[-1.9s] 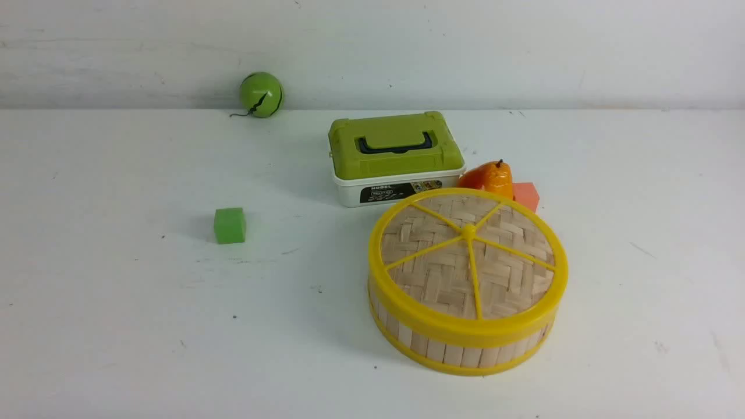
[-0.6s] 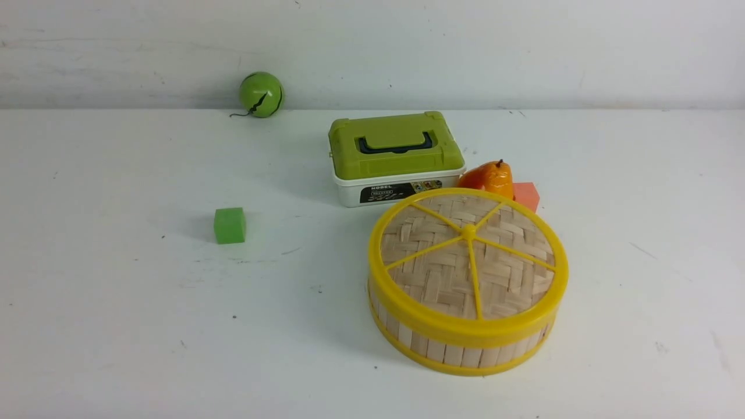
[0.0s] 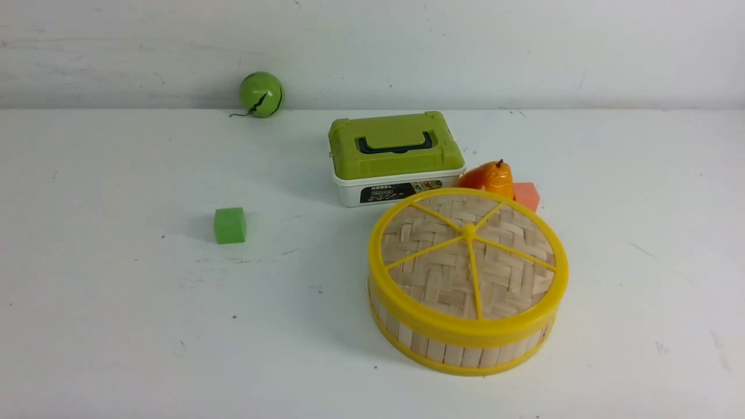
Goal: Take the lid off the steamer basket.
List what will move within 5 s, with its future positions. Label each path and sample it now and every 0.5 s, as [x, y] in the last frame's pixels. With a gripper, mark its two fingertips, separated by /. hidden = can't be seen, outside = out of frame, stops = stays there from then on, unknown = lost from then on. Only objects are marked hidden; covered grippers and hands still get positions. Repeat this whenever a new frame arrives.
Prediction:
woven steamer lid with yellow rim: [469, 260] [469, 260] [469, 260] [469, 260] [470, 256] [471, 247] [617, 245] [695, 265] [627, 293] [607, 300] [607, 303]
bamboo steamer basket with yellow rims: [467, 286] [467, 286] [467, 286] [467, 286] [467, 286] [467, 286] [467, 286] [462, 286] [431, 286] [396, 287] [396, 287]
brown toy bun: hidden hidden hidden hidden hidden hidden hidden [440, 229] [413, 230] [382, 230] [382, 230]
brown toy bun: hidden hidden hidden hidden hidden hidden hidden [409, 287] [377, 287] [341, 289] [341, 289]
brown toy bun: hidden hidden hidden hidden hidden hidden hidden [485, 277] [455, 277] [419, 278] [419, 278]
robot's right gripper: outside outside [676, 222]/[677, 221] [500, 218]/[508, 213] [438, 213]/[470, 204] [446, 224]/[456, 222] [600, 101]/[612, 99] [684, 230]/[696, 231] [587, 250]/[598, 250] [589, 261]/[599, 262] [592, 232]/[627, 234]

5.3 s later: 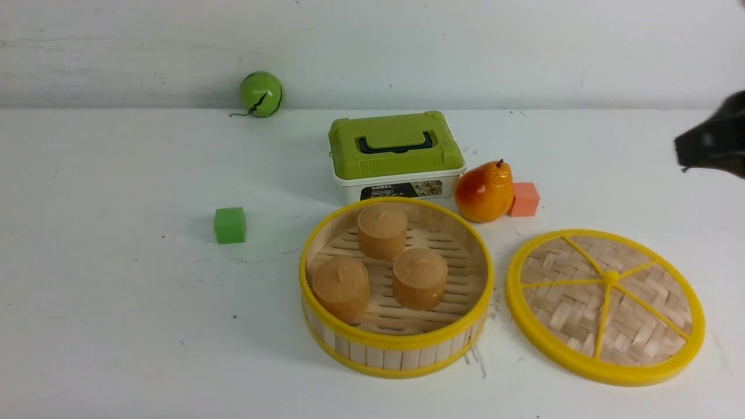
robot's right gripper: [664, 127]/[698, 129] outside outside outside outside outside outside stops

